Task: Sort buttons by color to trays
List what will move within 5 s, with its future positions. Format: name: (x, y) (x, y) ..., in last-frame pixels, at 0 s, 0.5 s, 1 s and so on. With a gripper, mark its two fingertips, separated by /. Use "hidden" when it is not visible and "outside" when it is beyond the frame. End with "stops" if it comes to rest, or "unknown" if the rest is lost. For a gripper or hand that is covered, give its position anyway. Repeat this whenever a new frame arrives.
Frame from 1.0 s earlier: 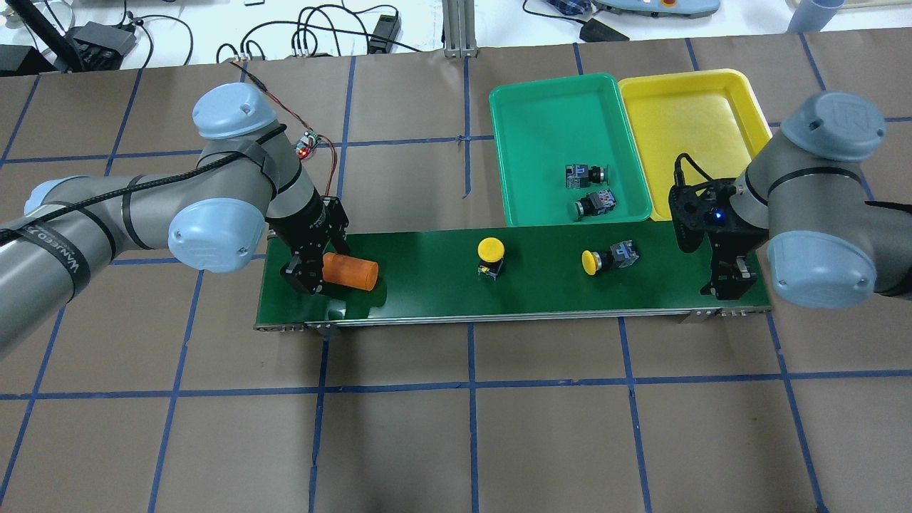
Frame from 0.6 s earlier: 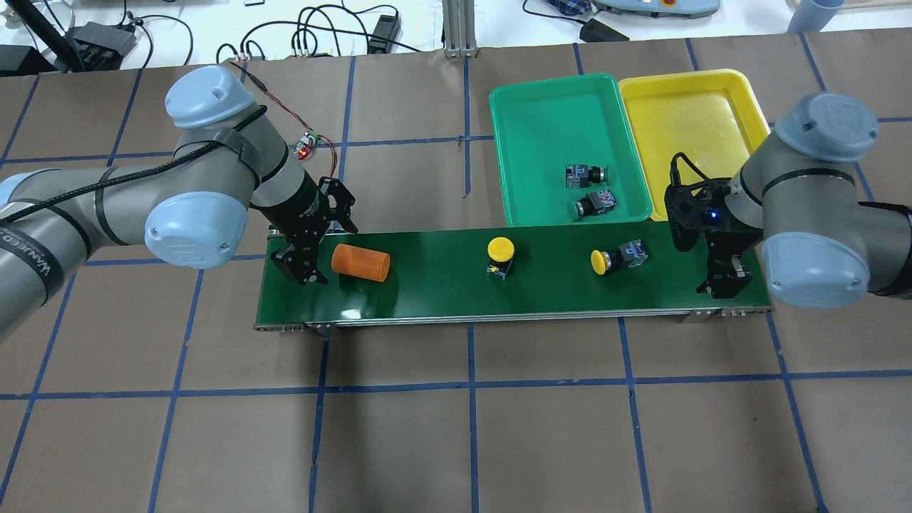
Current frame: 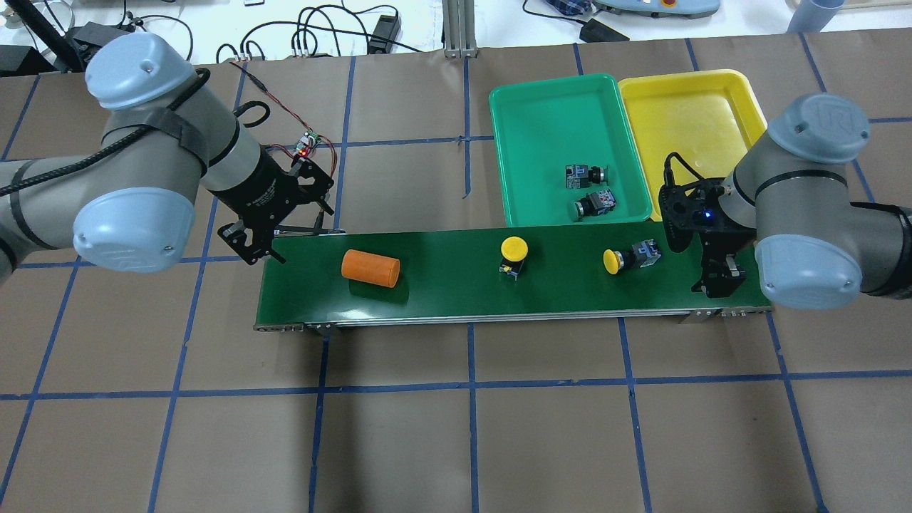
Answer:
orange cylinder: (370, 268) (382, 269) (394, 268) (406, 267) (418, 266) (430, 266) (442, 266) (455, 266) (468, 265) (480, 265) (493, 264)
yellow-capped push button: (631, 256) (644, 257) (656, 257) (668, 240) (681, 204) (690, 160) (694, 168) hidden hidden hidden hidden
yellow-capped push button: (513, 256) (526, 256) (538, 256) (551, 255) (563, 254) (577, 253) (590, 252) (603, 251) (616, 251) (629, 251) (643, 250)
robot's left gripper: (283, 257)/(327, 213) (239, 237)/(301, 205) (214, 191)/(283, 175) (199, 141)/(269, 138) (194, 122)/(264, 123) (193, 132)/(265, 134) (217, 143)/(289, 145) (216, 137)/(290, 136) (219, 138)/(292, 135) (239, 133)/(308, 125) (245, 135)/(314, 128)
robot's right gripper: (696, 287)/(684, 236) (692, 281)/(681, 230) (682, 275)/(672, 228) (678, 267)/(672, 237) (691, 210)/(688, 192) (698, 168)/(696, 151) (715, 185)/(707, 145) (712, 245)/(700, 195) (684, 267)/(673, 215) (656, 275)/(643, 224) (650, 276)/(637, 227)

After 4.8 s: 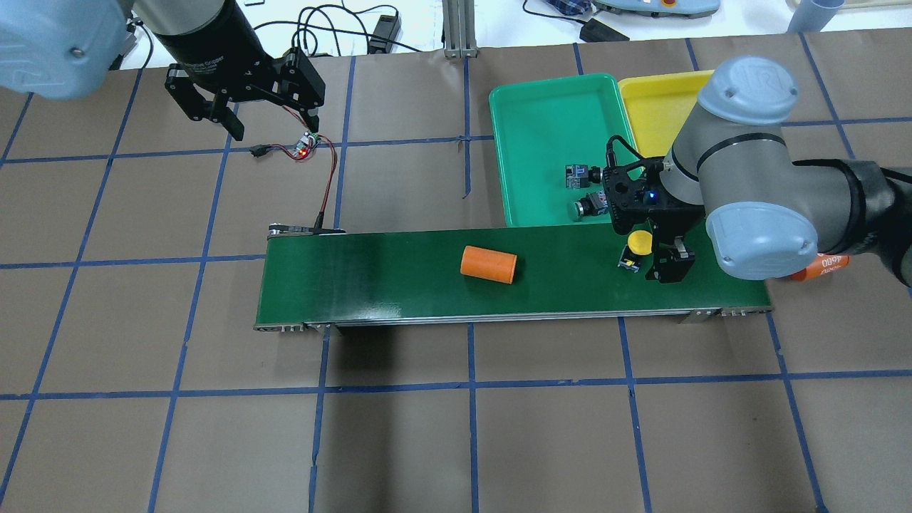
orange cylinder: (489, 264) (502, 264) (514, 264) (527, 263) (539, 263) (552, 262) (566, 261) (578, 261) (591, 261) (603, 259) (616, 259)
yellow-capped push button: (637, 251) (655, 250) (686, 192) (693, 166) (678, 176) (664, 185) stops
robot's left gripper: (245, 135)/(314, 127) (246, 138)/(315, 130) (250, 146)/(314, 138) (236, 146)/(308, 139) (209, 153)/(284, 152) (195, 160)/(272, 162) (198, 168)/(273, 171) stops
robot's right gripper: (650, 275)/(637, 225) (655, 266)/(648, 239) (685, 211)/(681, 188) (703, 149)/(700, 128) (695, 146)/(691, 116) (714, 156)/(707, 109) (733, 164)/(733, 112) (708, 171)/(721, 120) (680, 169)/(711, 124) (661, 160)/(711, 126) (644, 136)/(711, 118)

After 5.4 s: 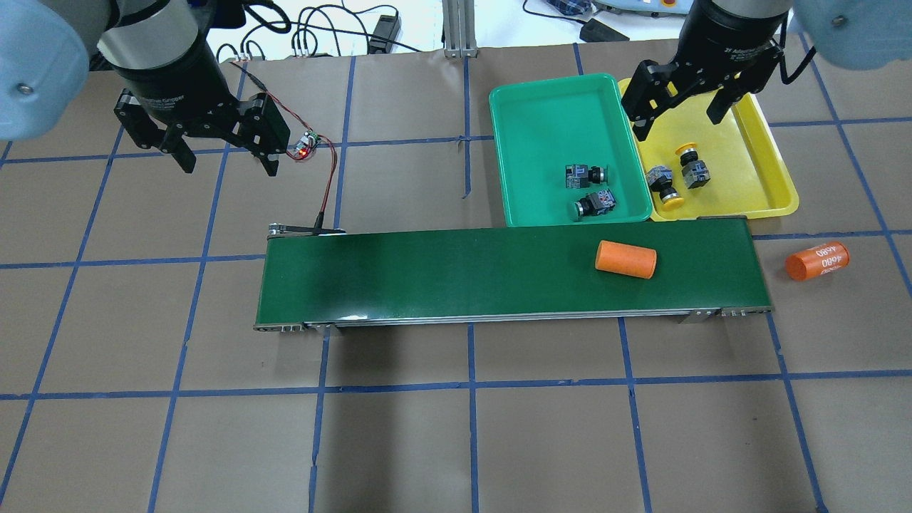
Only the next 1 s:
orange cylinder: (626, 259) (638, 259) (647, 258)

